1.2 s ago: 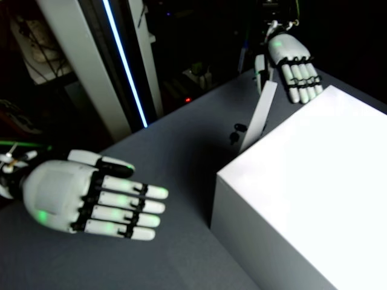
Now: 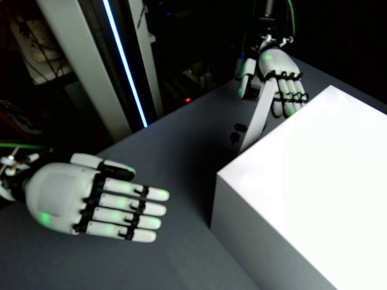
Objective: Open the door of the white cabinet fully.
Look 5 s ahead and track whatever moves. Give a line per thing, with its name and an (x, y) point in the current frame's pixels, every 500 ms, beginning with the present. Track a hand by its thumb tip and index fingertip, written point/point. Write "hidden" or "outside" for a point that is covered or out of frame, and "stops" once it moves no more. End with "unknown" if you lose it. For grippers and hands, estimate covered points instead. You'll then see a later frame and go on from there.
white cabinet door: (253, 132) (252, 131) (235, 130) (220, 131) (213, 134) (201, 141) (189, 148) (181, 156) (176, 160) stops
right robot hand: (242, 98)/(278, 117) (236, 98)/(272, 117) (229, 99)/(255, 121) (220, 100)/(236, 126) (209, 103)/(227, 133) (195, 109)/(207, 131) (182, 114)/(188, 129) (174, 118)/(179, 132) (187, 111)/(193, 130) (221, 97)/(244, 109) (261, 83)/(310, 77)

